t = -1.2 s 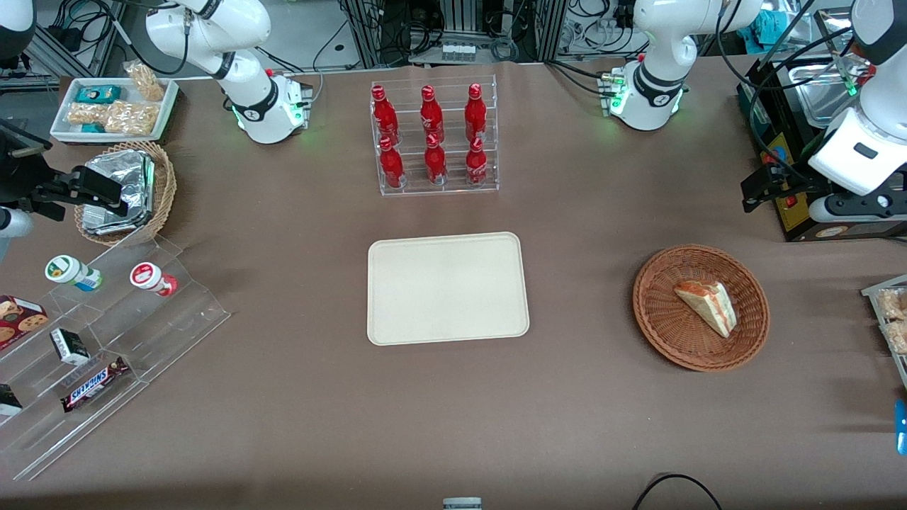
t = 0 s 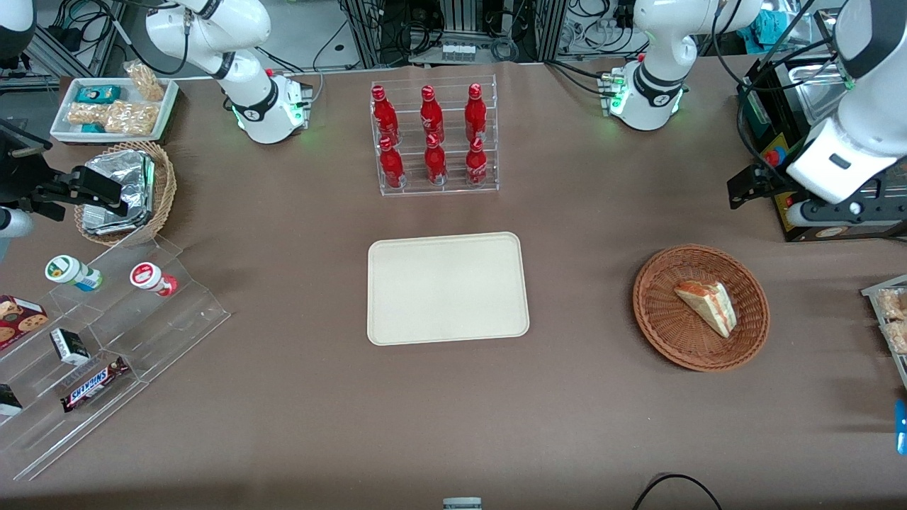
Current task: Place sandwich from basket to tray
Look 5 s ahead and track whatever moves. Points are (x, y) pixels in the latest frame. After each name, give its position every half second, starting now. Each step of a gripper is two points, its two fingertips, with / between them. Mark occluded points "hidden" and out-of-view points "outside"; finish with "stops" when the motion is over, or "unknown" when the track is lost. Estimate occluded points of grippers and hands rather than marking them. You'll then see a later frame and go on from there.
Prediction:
triangular sandwich: (709, 306) (709, 306) (709, 306) (709, 306) (708, 307) (692, 306) (619, 303) (510, 297) (456, 288) (447, 285) (446, 283)
gripper: (734, 204)/(791, 203) (744, 251)/(793, 245) (740, 297)/(781, 286) (719, 310)/(740, 281) (702, 309)/(719, 282) (699, 295)/(704, 289) (622, 286)/(628, 285) (498, 275)/(504, 275) (446, 265)/(452, 264) (438, 268)/(448, 266) (427, 266)/(464, 257)

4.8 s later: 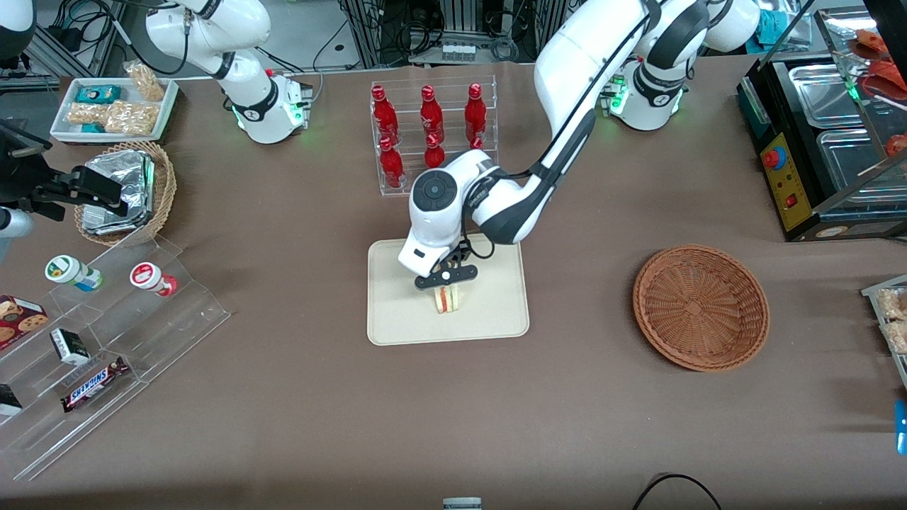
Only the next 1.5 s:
gripper: (426, 271)/(451, 265) (459, 260)/(501, 248) (546, 275)/(588, 261) (623, 251)/(671, 243)

